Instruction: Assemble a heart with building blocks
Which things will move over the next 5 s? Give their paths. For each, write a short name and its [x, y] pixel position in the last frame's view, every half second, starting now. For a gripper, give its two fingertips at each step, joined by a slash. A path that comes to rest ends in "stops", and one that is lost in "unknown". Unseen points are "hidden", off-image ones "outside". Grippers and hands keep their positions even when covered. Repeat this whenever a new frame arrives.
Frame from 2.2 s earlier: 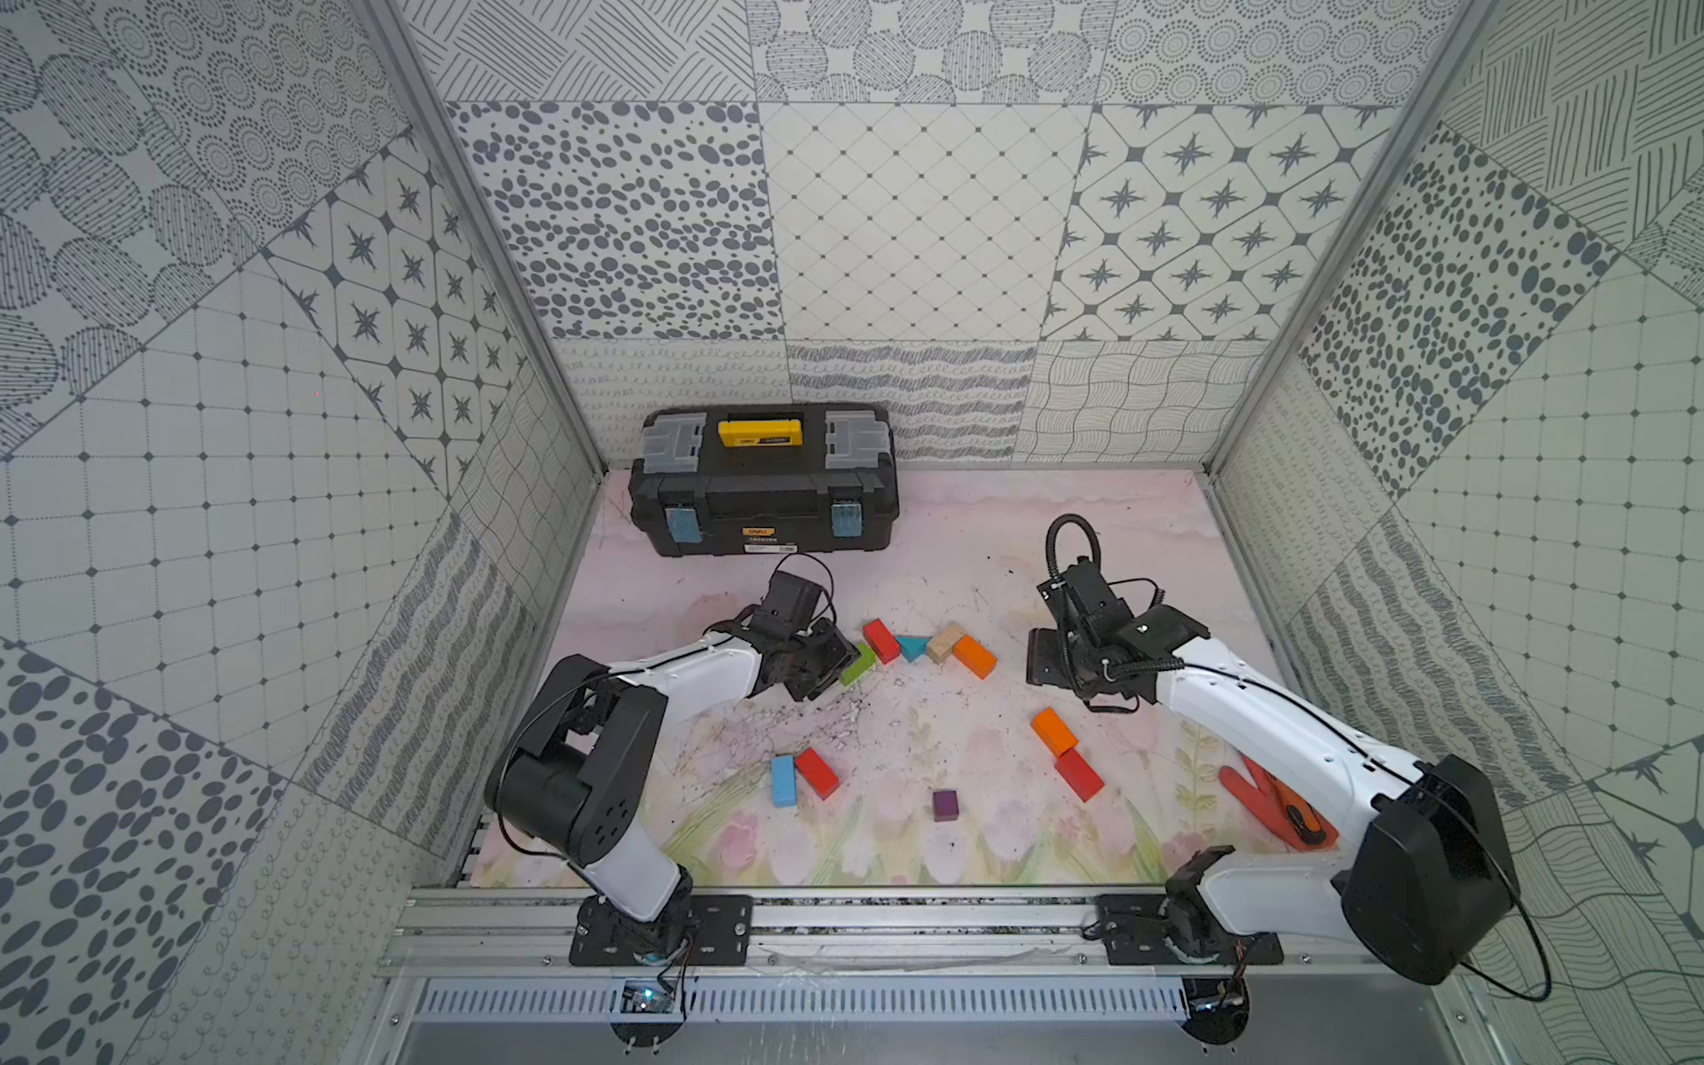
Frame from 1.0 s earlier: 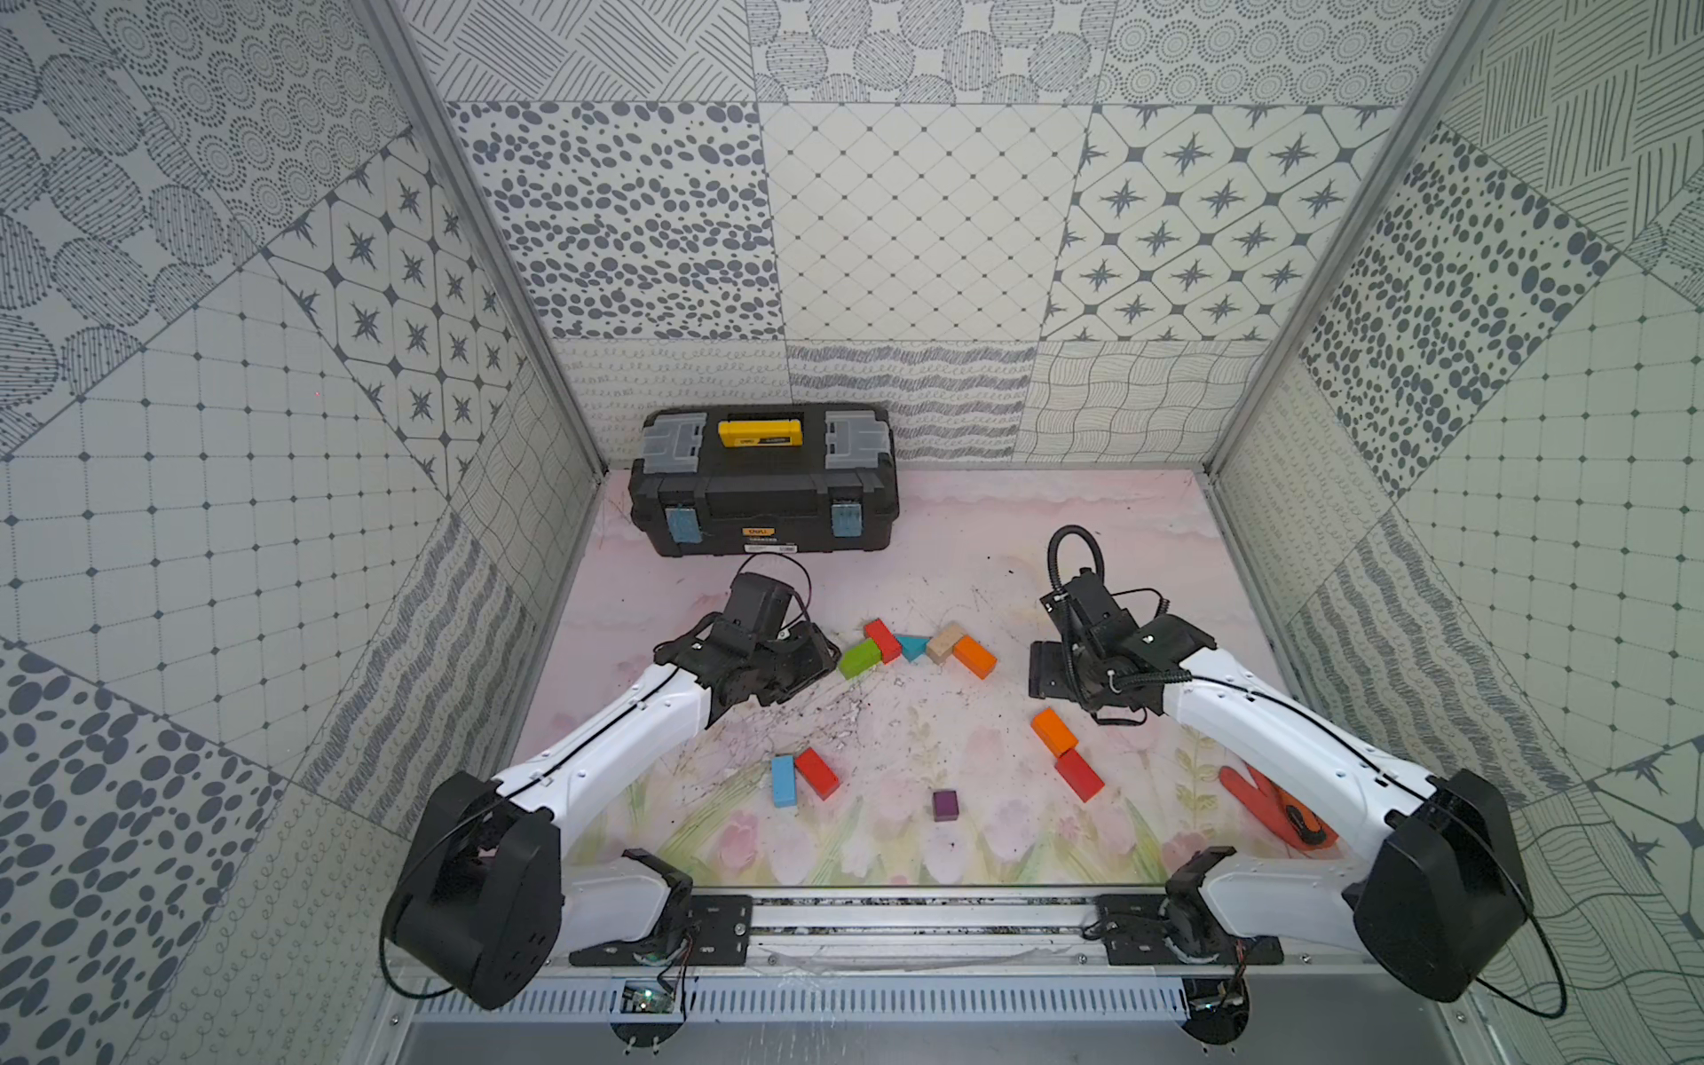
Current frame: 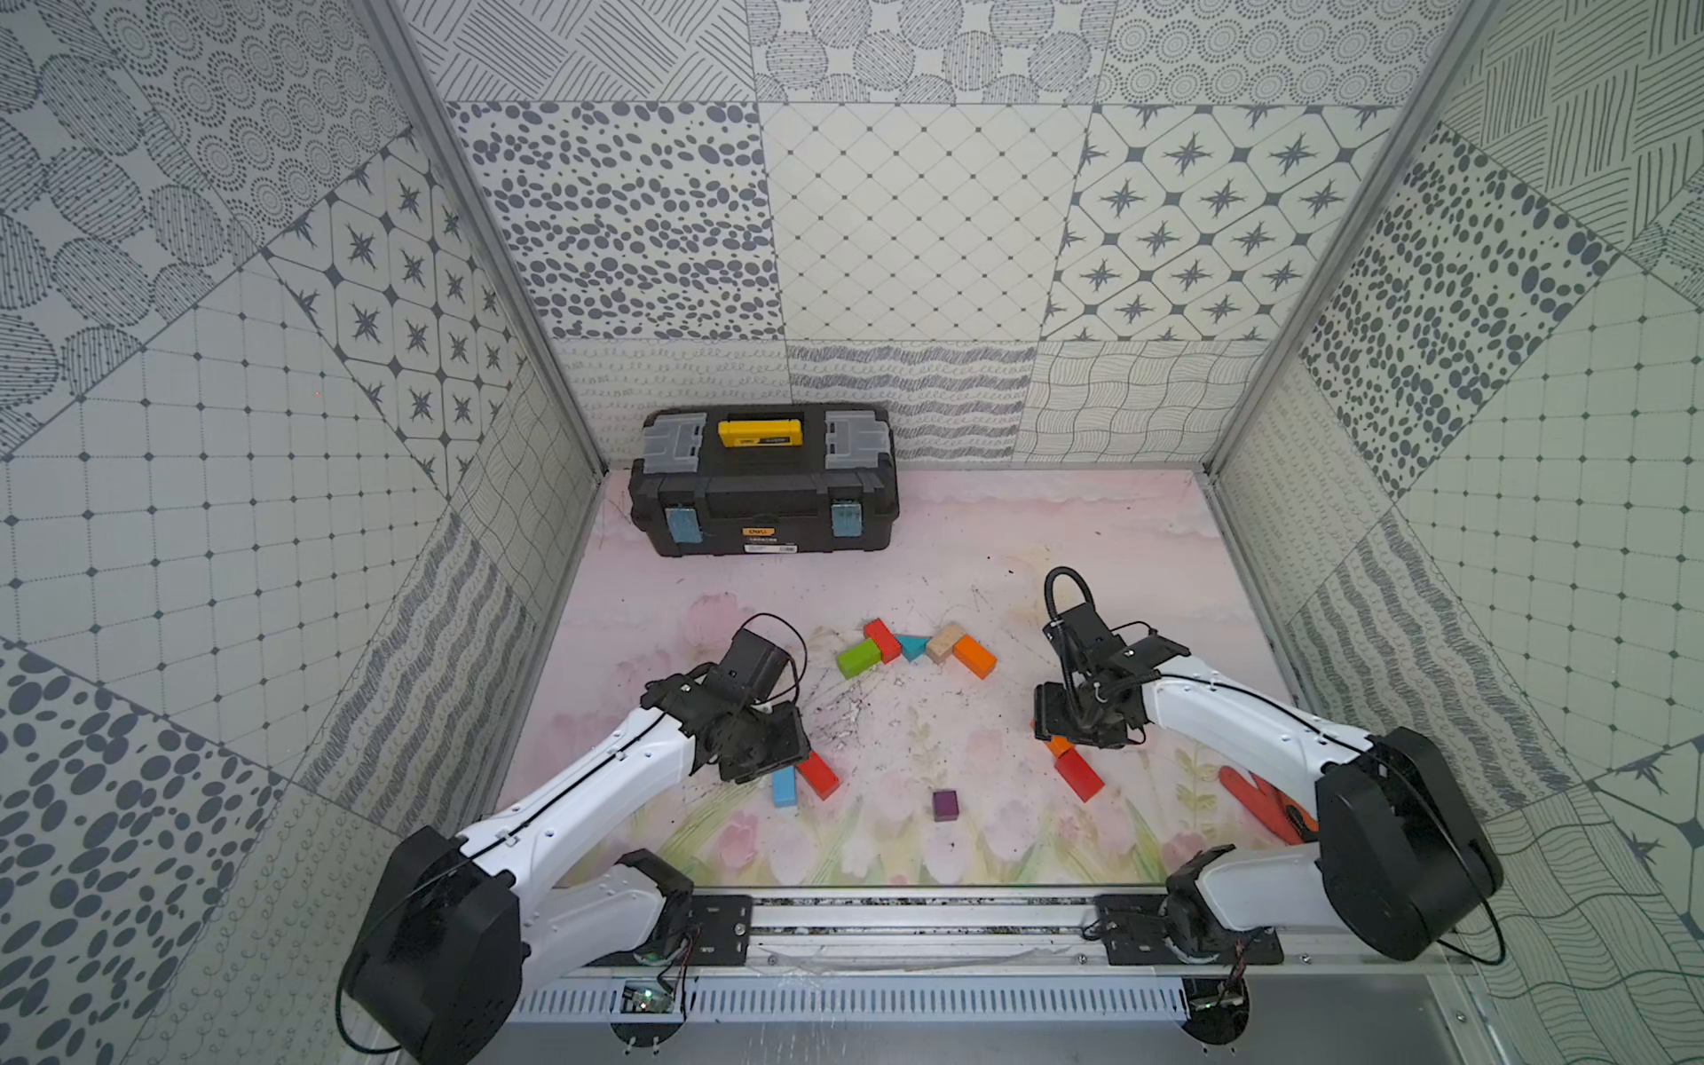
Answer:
orange rectangular block: [1054, 730] hidden hidden hidden hidden hidden hidden hidden hidden hidden [868, 687]
robot's right gripper: [1036, 729]/[1079, 735] [1033, 733]/[1053, 733] [940, 735]/[957, 727] [872, 715]/[898, 699] [875, 712]/[892, 701] [865, 702]/[881, 692] [856, 705]/[886, 687] [861, 702]/[881, 690] [860, 699]/[878, 688] [850, 702]/[885, 681] [897, 678]/[940, 660]

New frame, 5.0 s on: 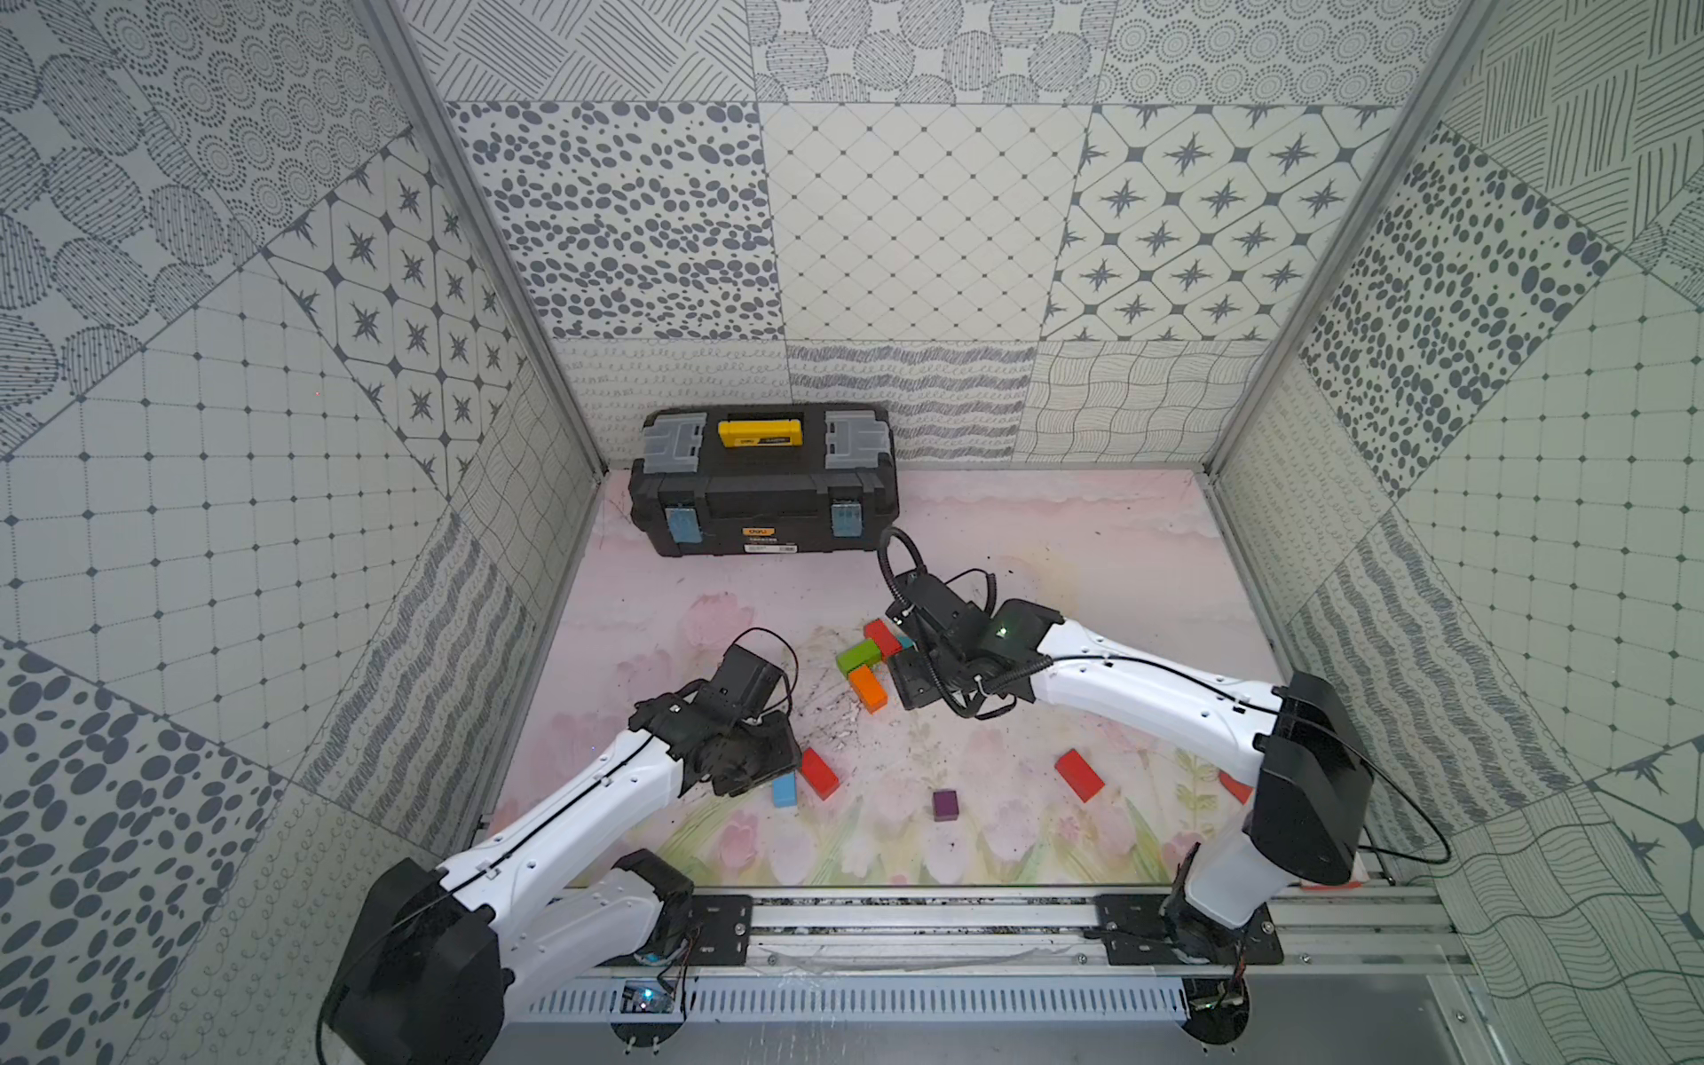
light blue rectangular block: [783, 780] [783, 780] [780, 773] hidden hidden hidden [953, 707] [954, 700] [958, 690] stops
robot's left gripper: [765, 770]/[798, 755] [768, 799]/[796, 789] [770, 787]/[786, 782] [807, 713]/[824, 712] [917, 706]/[933, 712] [939, 709]/[953, 717] [937, 711]/[957, 725] [951, 703]/[962, 710] [951, 694]/[963, 701] stops
robot's right gripper: [897, 678]/[940, 660] [962, 688]/[1005, 678] [974, 681]/[1009, 675] [1026, 656]/[1058, 659] [1077, 673]/[1109, 681] stops

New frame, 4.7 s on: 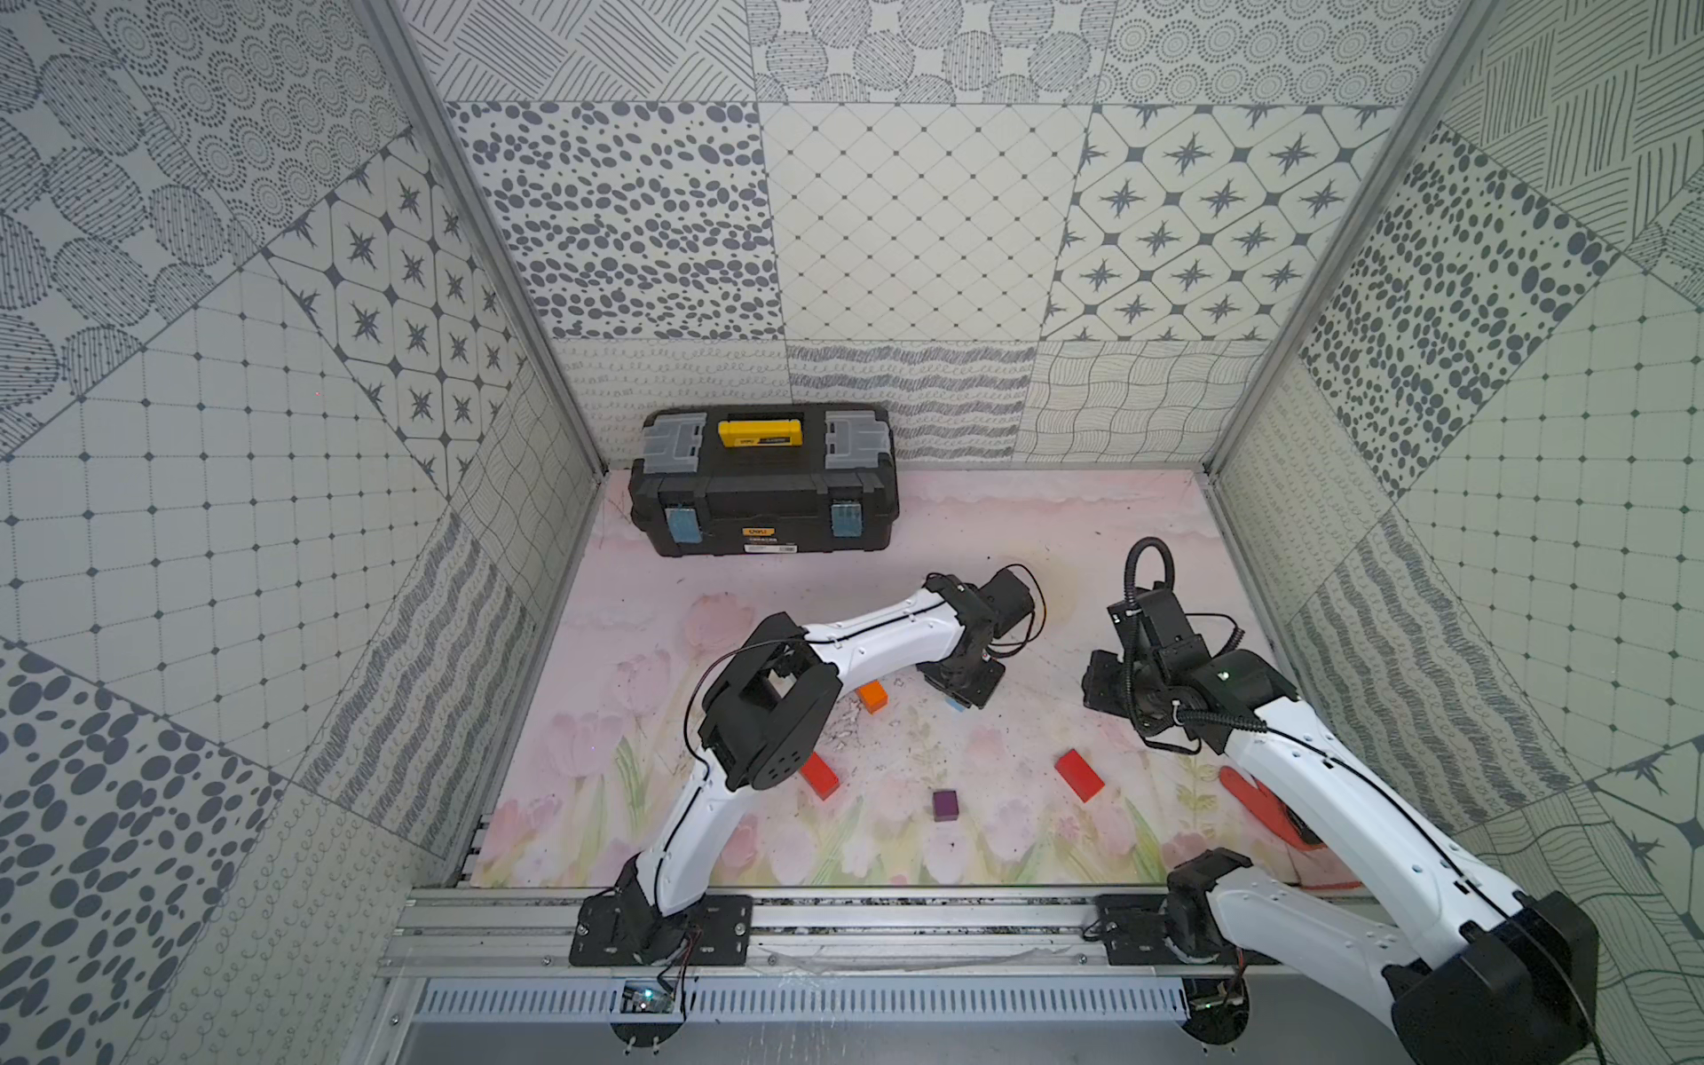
red rectangular block: [1078, 775] [1078, 775] [1078, 775] [1078, 775] [1078, 775] [1078, 775] [1078, 775] [1075, 776] [1067, 776] [1053, 773] [947, 741]
robot's left gripper: [959, 691]/[971, 698] [954, 685]/[976, 699] [954, 685]/[975, 698] [954, 685]/[975, 698] [954, 685]/[975, 697] [942, 664]/[968, 679] [907, 677]/[935, 690] [852, 669]/[884, 674] [833, 673]/[866, 675] [826, 683]/[857, 684] [788, 693]/[819, 689]
robot's right gripper: [1084, 682]/[1112, 690] [1082, 682]/[1114, 690] [1082, 682]/[1113, 690] [1082, 679]/[1112, 687] [1079, 678]/[1115, 687] [1058, 707]/[1113, 717] [1053, 747]/[1115, 758] [1041, 756]/[1093, 767] [1024, 762]/[1069, 769] [1042, 770]/[1060, 769] [924, 731]/[941, 724]

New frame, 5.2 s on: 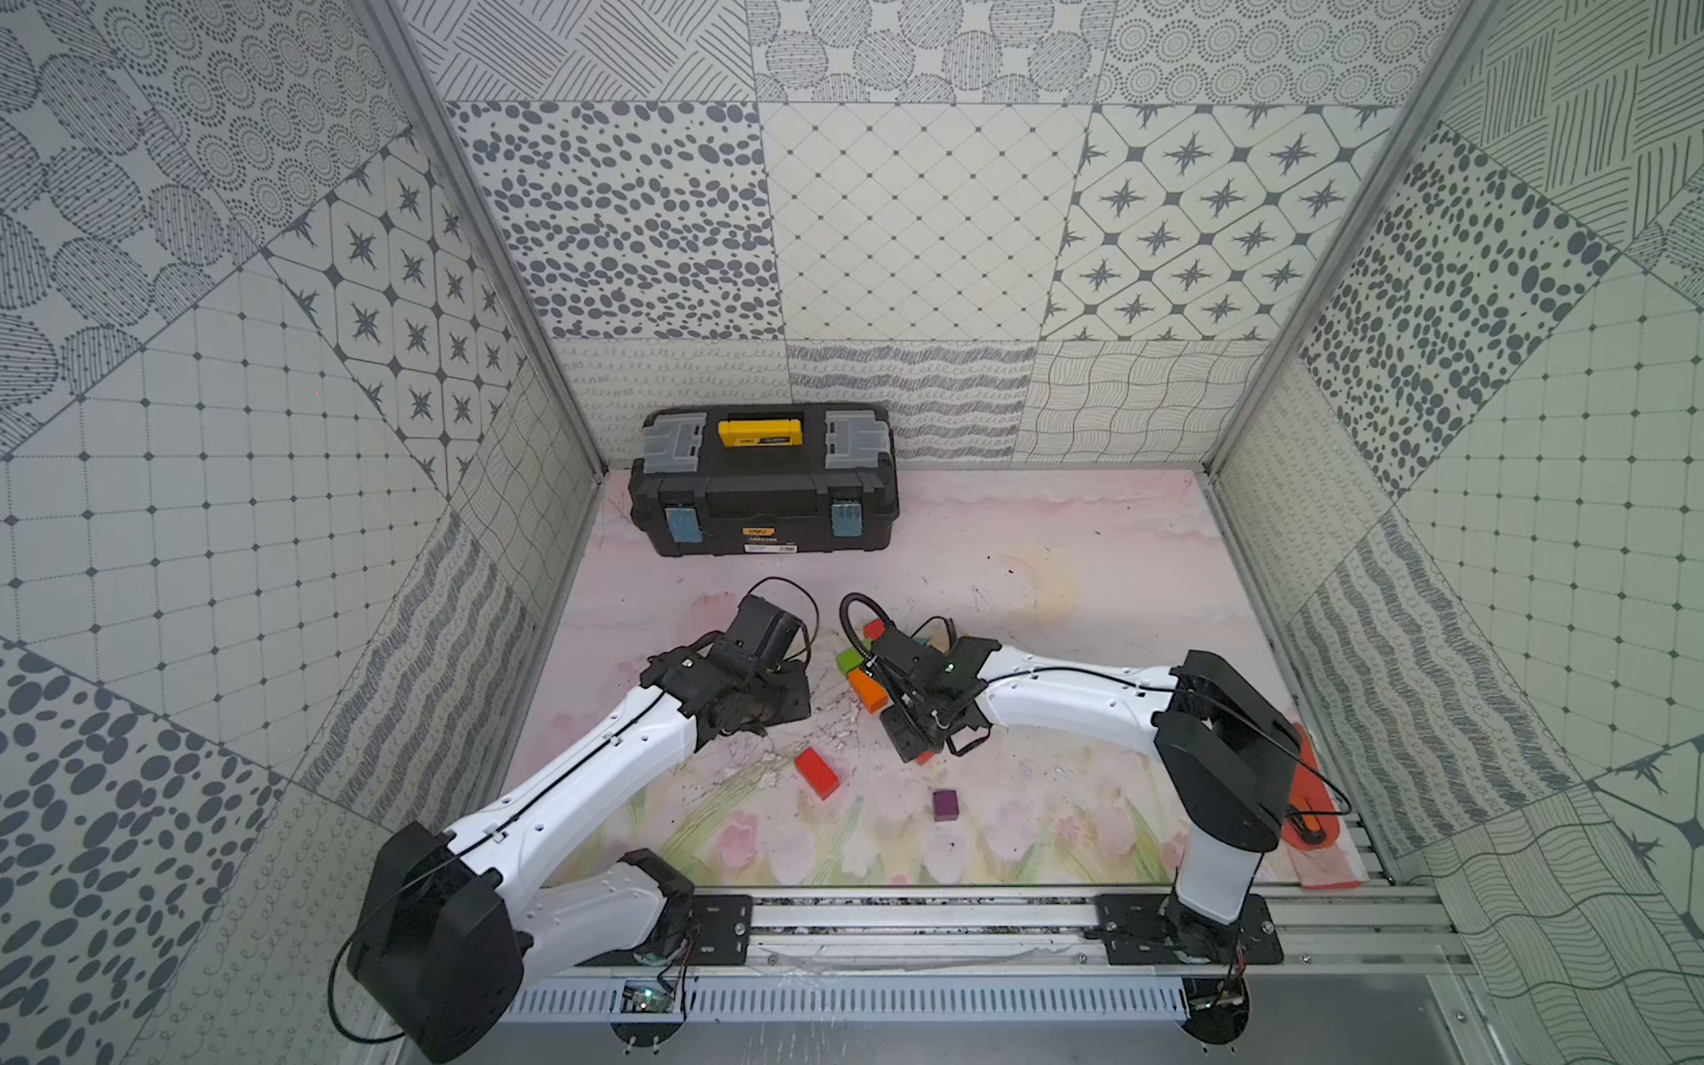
robot's left gripper: [775, 701]/[805, 694] [772, 710]/[801, 701] [773, 715]/[801, 706] [772, 719]/[800, 709] [772, 719]/[800, 709] [771, 720]/[800, 710] [801, 750]/[834, 743] [810, 777]/[847, 769] [809, 774]/[844, 769] [799, 780]/[837, 772] [820, 769]/[836, 766]
robot's right gripper: [896, 740]/[925, 724] [902, 747]/[924, 733] [894, 731]/[908, 721] [887, 724]/[901, 714] [885, 723]/[899, 713] [875, 733]/[908, 709] [898, 702]/[942, 677] [944, 710]/[993, 692] [951, 708]/[1000, 692] [952, 711]/[999, 695] [977, 711]/[1002, 703]

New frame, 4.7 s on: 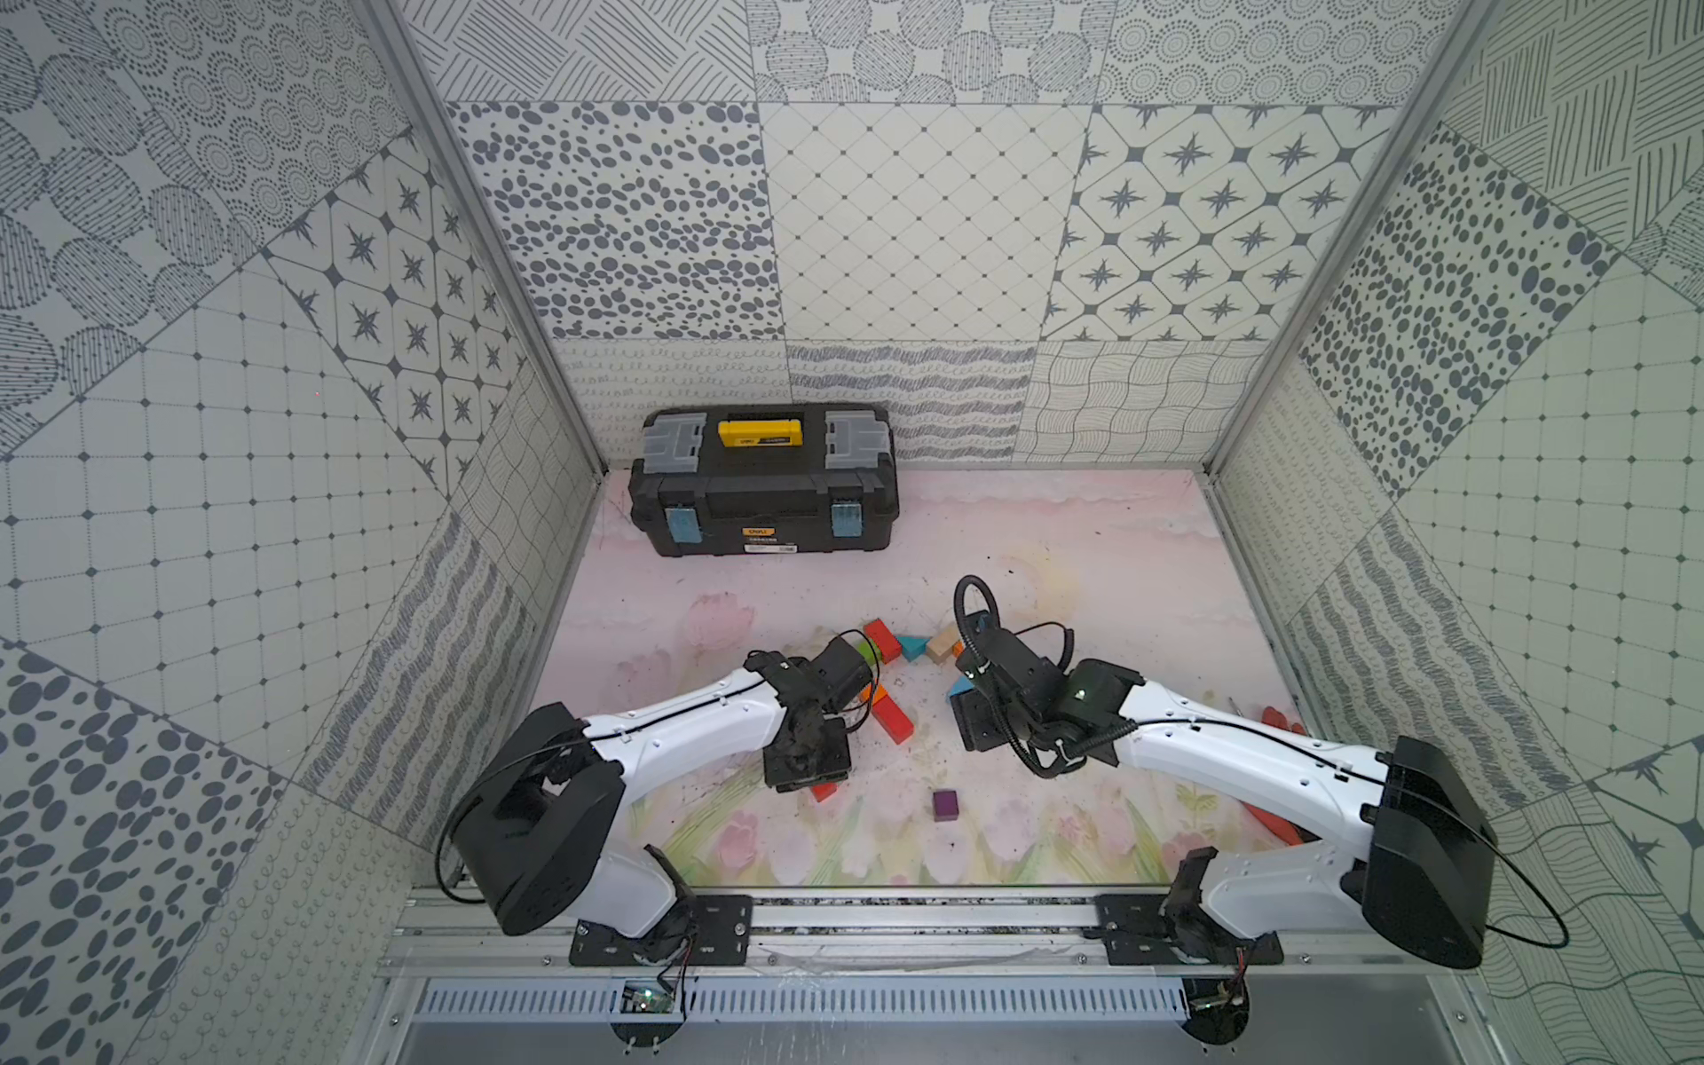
red rectangular block: [817, 775] [849, 738] hidden hidden [945, 722] [945, 722] [943, 719] [942, 719] [942, 719] [942, 719] hidden
robot's left gripper: [805, 782]/[833, 776] [845, 743]/[861, 742] [931, 696]/[946, 701] [939, 721]/[953, 730] [938, 719]/[958, 732] [937, 714]/[967, 732] [937, 719]/[952, 728] [931, 715]/[958, 731] [873, 692]/[907, 703] [801, 714]/[835, 714] [799, 722]/[832, 720]
robot's right gripper: [957, 713]/[1000, 699] [988, 708]/[1015, 701] [1034, 681]/[1061, 681] [1039, 692]/[1067, 692] [1040, 696]/[1071, 697] [1037, 697]/[1071, 697] [1035, 699]/[1068, 700] [1029, 701]/[1064, 701] [945, 812]/[997, 792] [929, 820]/[962, 809] [917, 794]/[935, 787]

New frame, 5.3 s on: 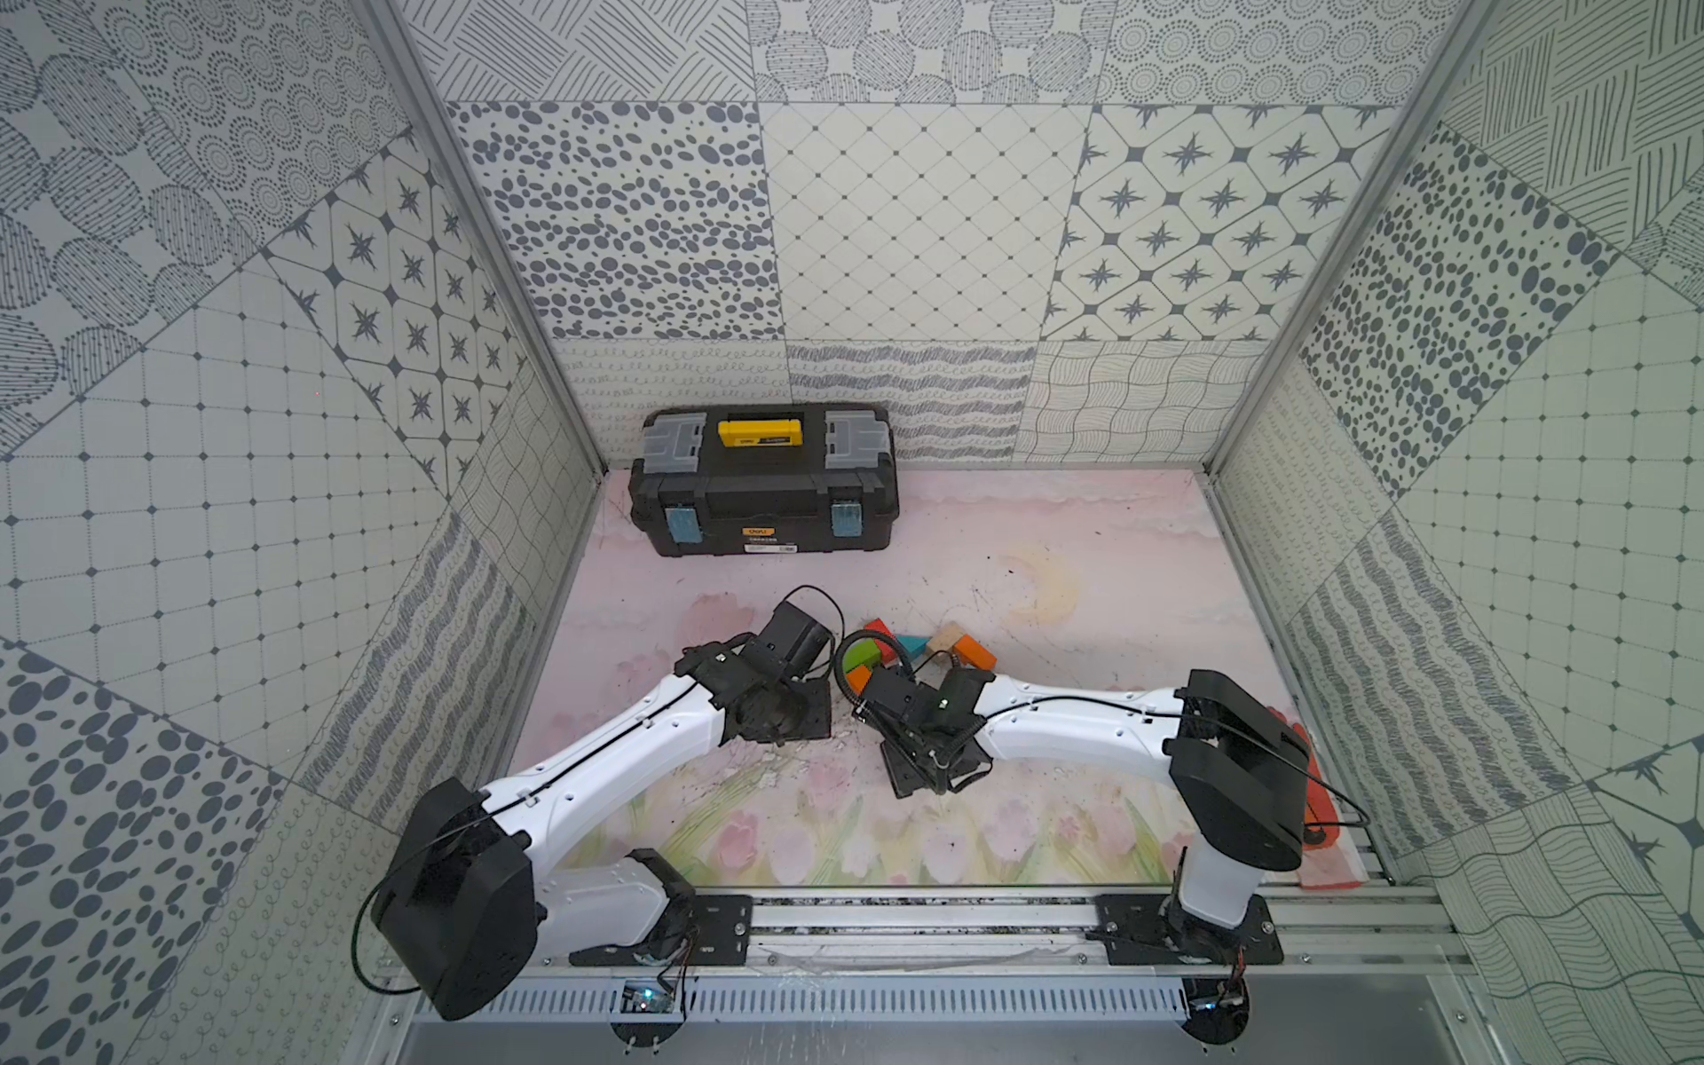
robot's left gripper: [795, 721]/[829, 718] [795, 718]/[828, 715] [795, 716]/[828, 713] [796, 714]/[829, 712] [795, 716]/[828, 714] [794, 719]/[827, 716] [794, 720]/[827, 718] [796, 714]/[832, 711] [799, 662]/[841, 658] [716, 590]/[782, 593] [659, 608]/[722, 608]
robot's right gripper: [898, 778]/[938, 763] [905, 785]/[939, 776] [909, 782]/[946, 775] [919, 778]/[937, 775] [916, 765]/[933, 762] [914, 764]/[932, 761] [912, 760]/[931, 757] [919, 737]/[962, 728] [1018, 659]/[1082, 666] [1124, 620]/[1195, 635] [1114, 624]/[1176, 637]

